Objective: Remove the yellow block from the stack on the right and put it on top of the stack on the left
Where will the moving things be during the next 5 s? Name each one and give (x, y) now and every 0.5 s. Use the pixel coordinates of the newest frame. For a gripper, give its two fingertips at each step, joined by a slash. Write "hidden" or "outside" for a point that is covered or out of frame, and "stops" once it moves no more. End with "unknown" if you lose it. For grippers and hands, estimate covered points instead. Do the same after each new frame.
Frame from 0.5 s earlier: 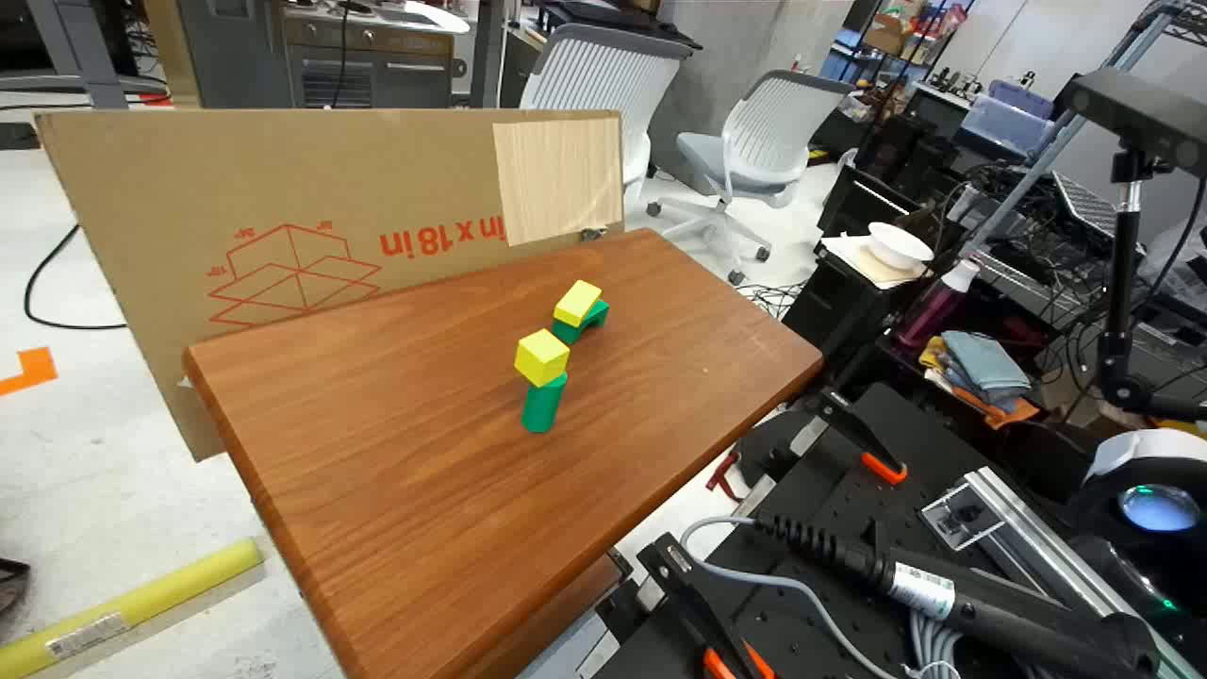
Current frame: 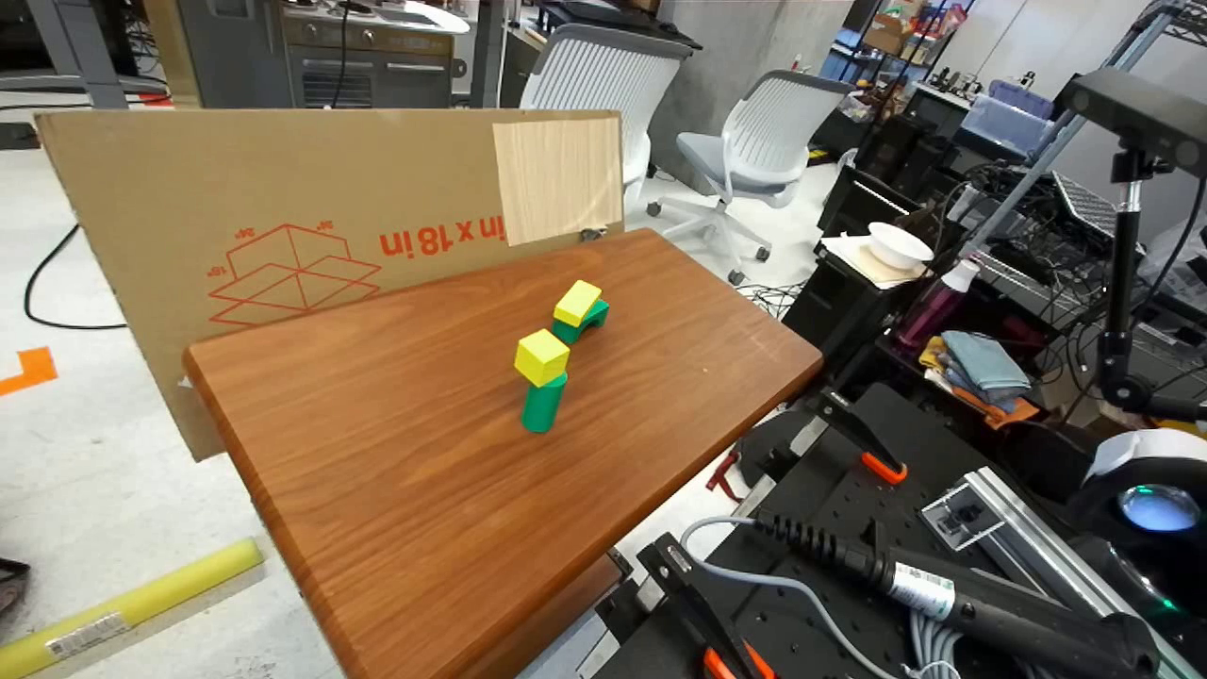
gripper: outside outside (923, 77)/(895, 75) (761, 202)/(709, 215) (692, 237)/(624, 235) (653, 272)/(580, 265) (624, 280)/(548, 267) (617, 286)/(540, 267) (618, 303)/(542, 281) (608, 307)/(542, 286) (584, 304)/(557, 295)

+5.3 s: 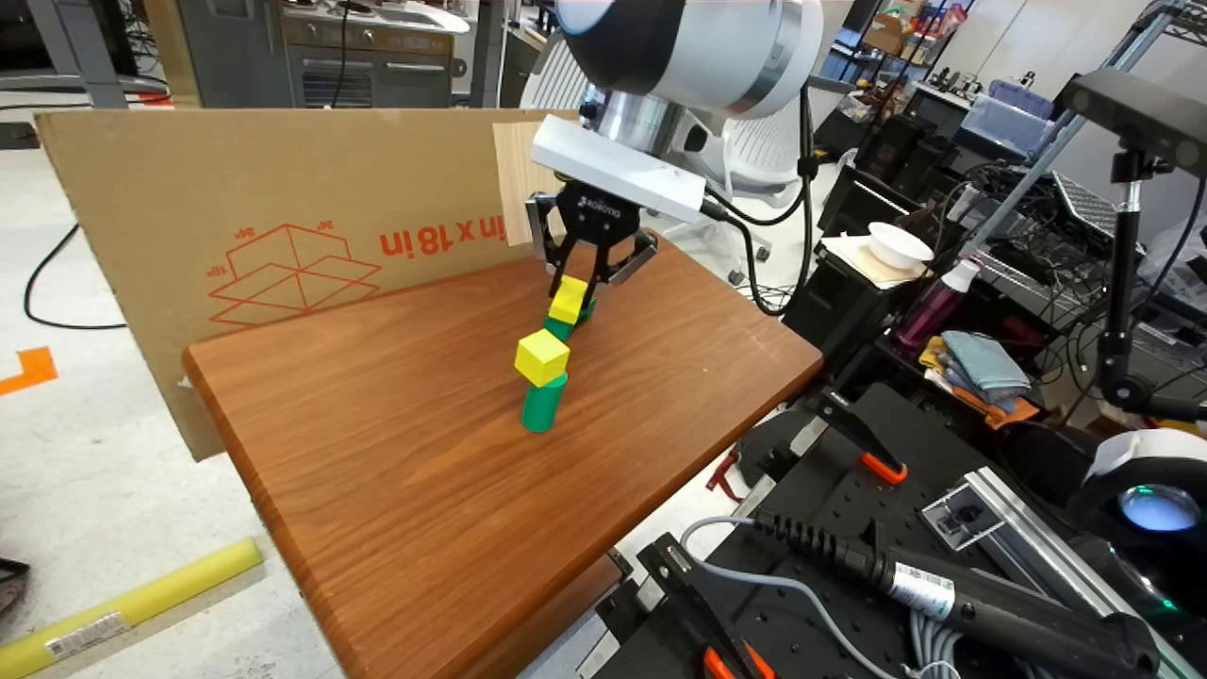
yellow rectangular block: (568, 300) (564, 298) (566, 273) (596, 280) (593, 295) (590, 310) (577, 319) (565, 328) (559, 335) stops
gripper: (583, 305)/(556, 296) (580, 306)/(552, 297) (577, 272)/(545, 263) (607, 282)/(571, 279) (616, 286)/(586, 291) (596, 304)/(567, 313) (584, 326)/(557, 340) (566, 326)/(539, 341) (562, 323)/(536, 338) (564, 323)/(534, 341) (583, 304)/(513, 344)

